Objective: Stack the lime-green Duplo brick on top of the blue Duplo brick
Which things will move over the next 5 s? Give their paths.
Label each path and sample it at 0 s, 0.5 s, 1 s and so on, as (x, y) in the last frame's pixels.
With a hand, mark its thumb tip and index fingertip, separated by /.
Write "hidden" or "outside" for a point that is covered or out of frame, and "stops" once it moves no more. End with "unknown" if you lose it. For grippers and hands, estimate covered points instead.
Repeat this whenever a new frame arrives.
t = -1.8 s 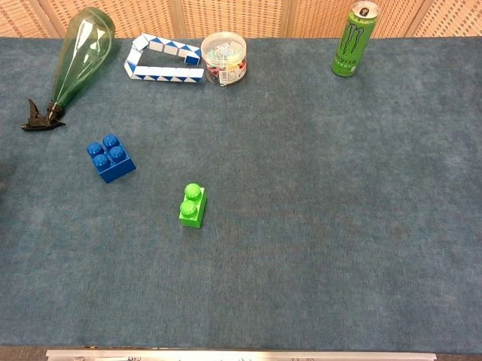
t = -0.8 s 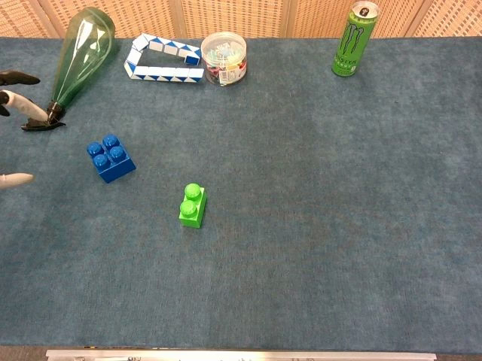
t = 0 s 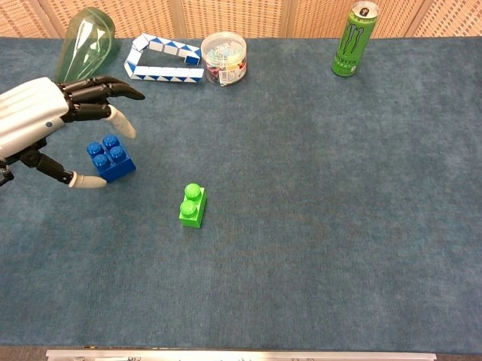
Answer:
white and black robot hand: (105, 183)/(134, 136) (146, 194)/(174, 156) (178, 199)/(208, 166) (195, 202)/(224, 172) (206, 207)/(239, 174) (211, 210)/(250, 173) (209, 216)/(252, 177) (188, 224)/(235, 188) (168, 232)/(216, 201) (163, 237)/(209, 209) (158, 238)/(203, 210)

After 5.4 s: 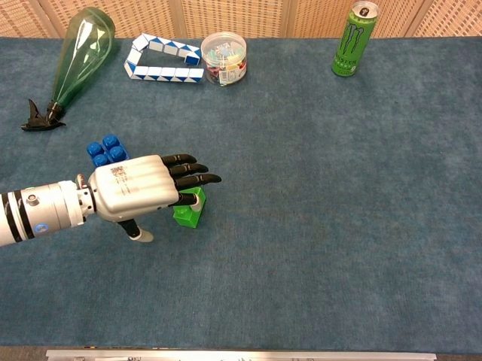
lime-green Duplo brick: (189, 206) (189, 206) (189, 207) (188, 208) (187, 208) (188, 208) (189, 209) (190, 209) (190, 209) (184, 208) (177, 207)
white and black robot hand: (152, 238)/(197, 210) (152, 239)/(195, 209) (152, 243)/(195, 212) (149, 247)/(192, 214) (143, 250)/(186, 213) (140, 251)/(184, 214) (145, 253)/(189, 215) (154, 257)/(199, 221) (155, 257)/(199, 223) (142, 255)/(184, 221) (128, 255)/(169, 220)

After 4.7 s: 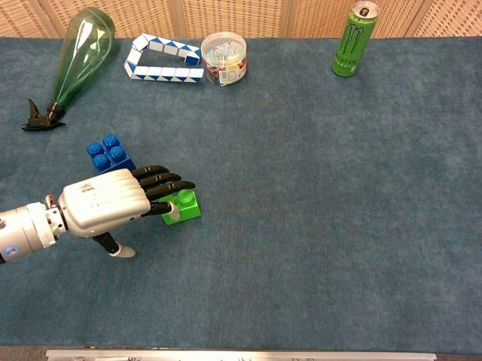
lime-green Duplo brick: (180, 207) (175, 207) (174, 207) (174, 207) (174, 207) (174, 207) (174, 207) (174, 207) (174, 207) (174, 205) (168, 199)
white and black robot hand: (135, 254)/(176, 220) (124, 255)/(164, 220) (130, 235)/(163, 200) (137, 217)/(165, 177) (143, 213)/(168, 173) (151, 215)/(171, 177) (158, 217)/(172, 183) (163, 216)/(172, 185) (165, 216)/(169, 192) (166, 215)/(165, 193) (162, 210)/(157, 189)

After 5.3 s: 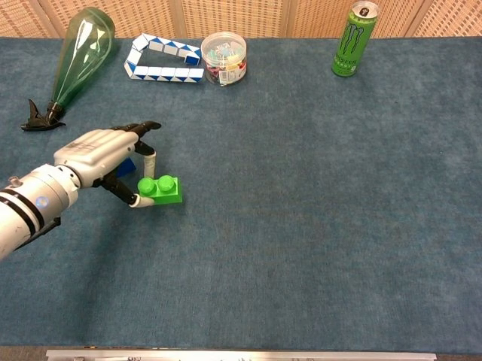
lime-green Duplo brick: (160, 190) (132, 156) (110, 135) (99, 126) (96, 127) (95, 132) (95, 136) (96, 140) stops
white and black robot hand: (154, 202)/(148, 180) (125, 167)/(118, 145) (104, 147)/(95, 124) (94, 137)/(84, 115) (92, 137)/(81, 116) (90, 141)/(80, 121) (91, 146)/(80, 126) (92, 151)/(82, 131) (93, 153)/(83, 133) (89, 149)/(88, 109) (52, 138)/(56, 78)

